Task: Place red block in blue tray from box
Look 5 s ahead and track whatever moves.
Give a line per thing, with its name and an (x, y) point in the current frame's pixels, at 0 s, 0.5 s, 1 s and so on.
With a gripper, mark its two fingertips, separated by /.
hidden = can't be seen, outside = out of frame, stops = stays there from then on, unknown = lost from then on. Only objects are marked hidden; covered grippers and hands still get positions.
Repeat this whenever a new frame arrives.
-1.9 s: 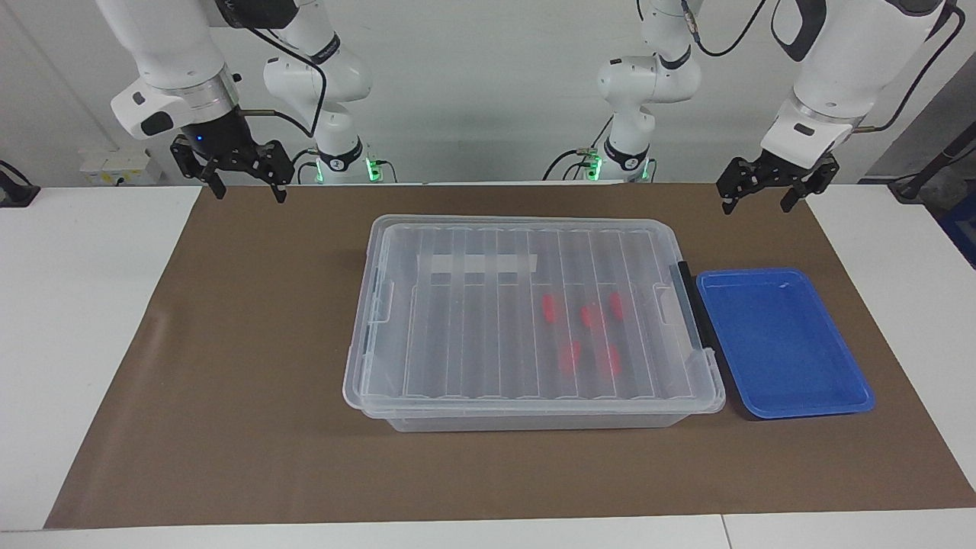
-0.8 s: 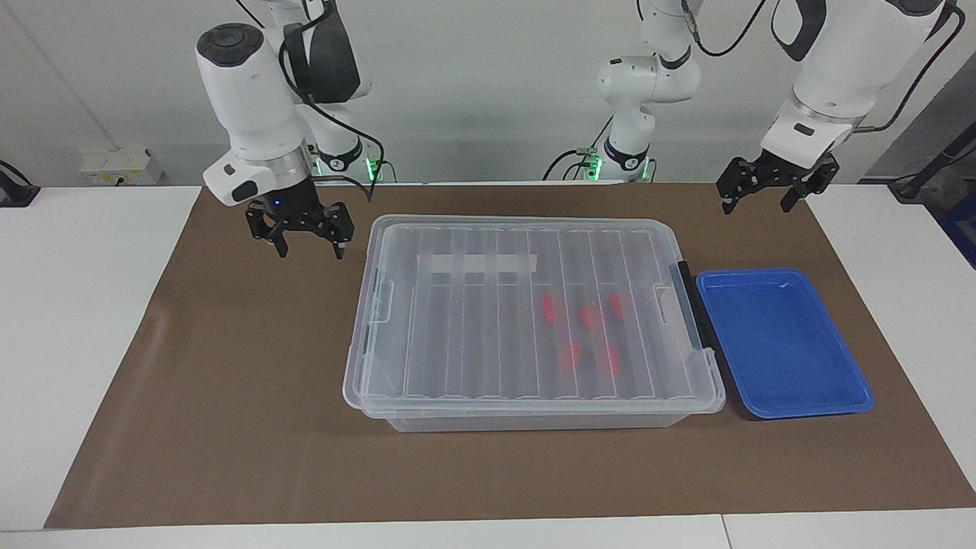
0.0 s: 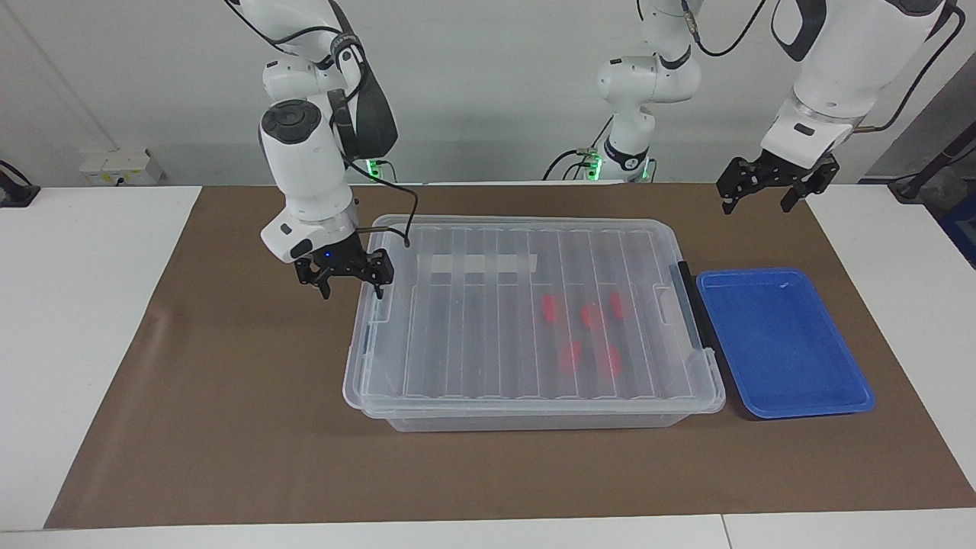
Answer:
clear plastic box lid: (528, 310) (527, 310) (499, 310) (465, 309) (423, 308) (400, 308) stops
robot's left gripper: (731, 209)/(785, 206) (731, 209)/(785, 206) (730, 209)/(785, 206) (734, 208)/(788, 205) (725, 205)/(779, 201) (654, 238)/(698, 227) (613, 285)/(654, 273) (600, 308)/(636, 295) (575, 314)/(611, 302) (573, 322)/(608, 311) (572, 323)/(607, 311)
robot's right gripper: (329, 295)/(378, 295) (326, 292)/(374, 292) (300, 295)/(349, 292) (263, 298)/(313, 287) (225, 299)/(275, 282) (199, 299)/(249, 278) (197, 295)/(248, 275) (214, 253)/(267, 247) (235, 224)/(290, 227) (224, 202)/(280, 206) (225, 195)/(281, 200)

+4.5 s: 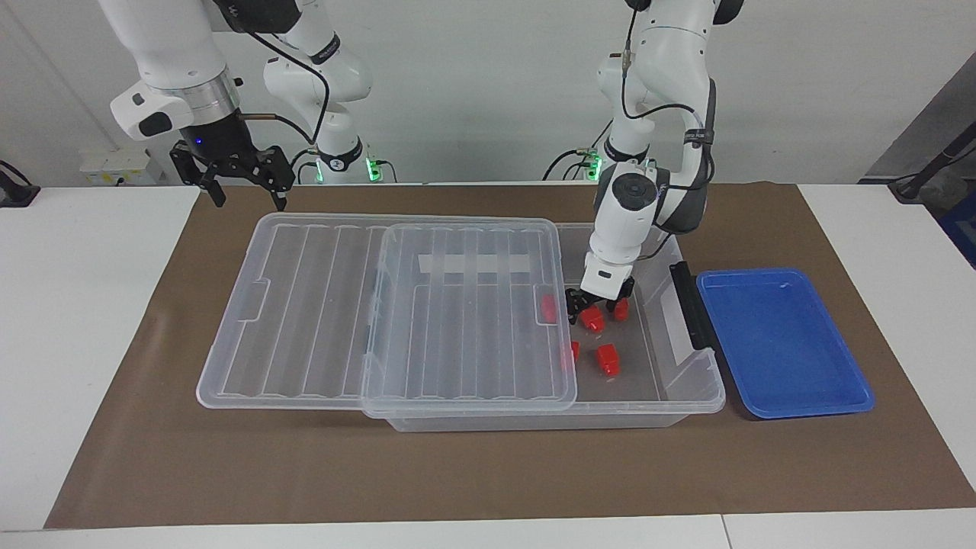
red block: (590, 317) (590, 317) (591, 318) (596, 316) (620, 287) (702, 267) (793, 278) (786, 305) (769, 320) (760, 331) (758, 332)
robot's left gripper: (573, 322)/(608, 311) (572, 323)/(607, 311) (576, 323)/(601, 314) (582, 320)/(596, 316) (608, 287)/(623, 281) (685, 261)/(703, 257) (784, 271)/(803, 270) (777, 307)/(794, 305) (755, 317)/(770, 316) (750, 332)/(765, 330) (748, 334)/(766, 331)

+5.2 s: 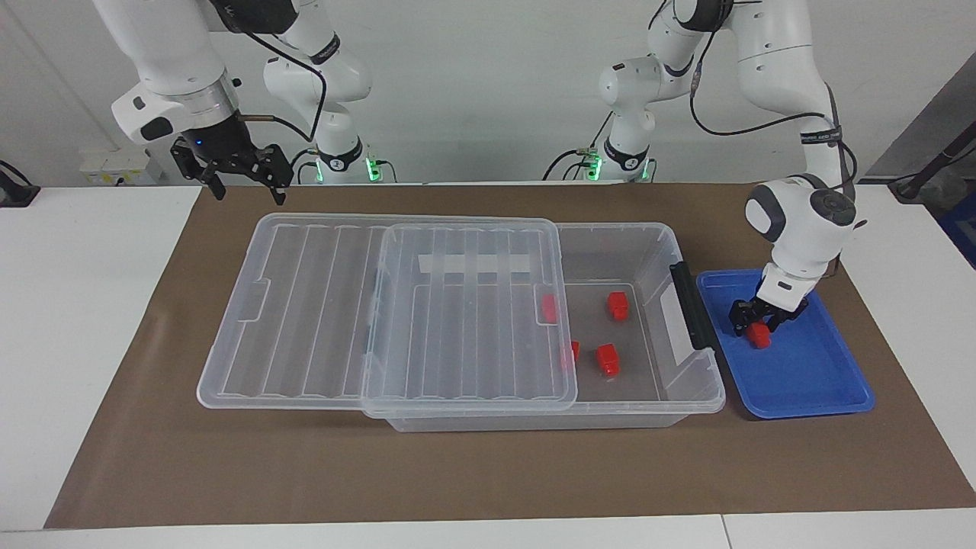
robot's left gripper: (742, 333)/(771, 330) (760, 303)/(803, 298) (752, 251)/(802, 249) (742, 233)/(795, 232) (725, 225)/(778, 227) (727, 211)/(780, 214) stops
robot's right gripper: (224, 195)/(279, 200) (224, 195)/(279, 201) (223, 195)/(279, 201) (222, 195)/(278, 201) (216, 195)/(271, 201) (215, 196)/(271, 202) (213, 227)/(238, 230) (210, 278)/(210, 278) (217, 320)/(218, 320) stops

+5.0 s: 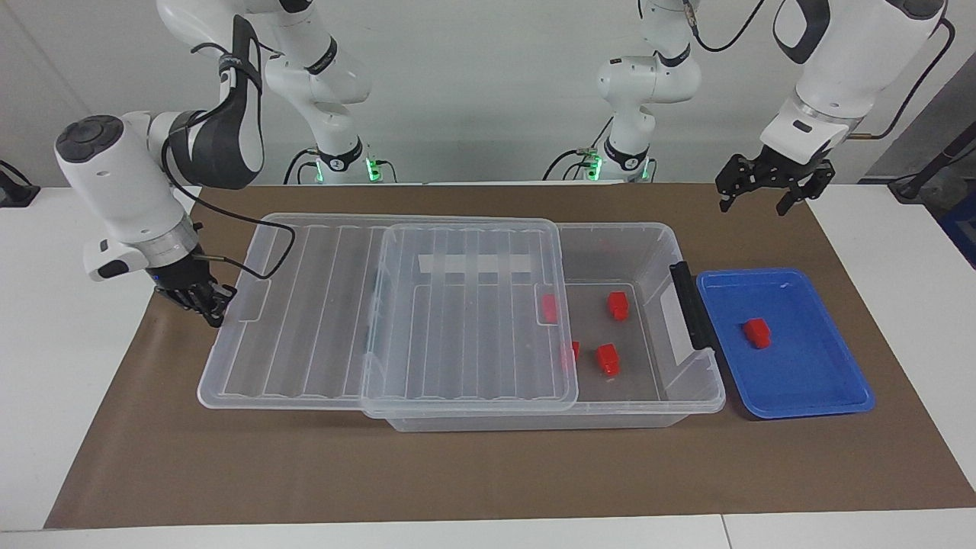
clear plastic box lid: (398, 308) (407, 308) (440, 308) (475, 308) (510, 309) (528, 310) stops
robot's right gripper: (217, 322)/(218, 322) (227, 323)/(227, 323) (267, 319)/(267, 319) (311, 313)/(312, 313) (343, 305)/(343, 305) (354, 301)/(354, 301) (356, 301)/(356, 300) (353, 290)/(354, 290) (318, 273)/(318, 273) (257, 245)/(288, 249) (222, 198)/(277, 206)

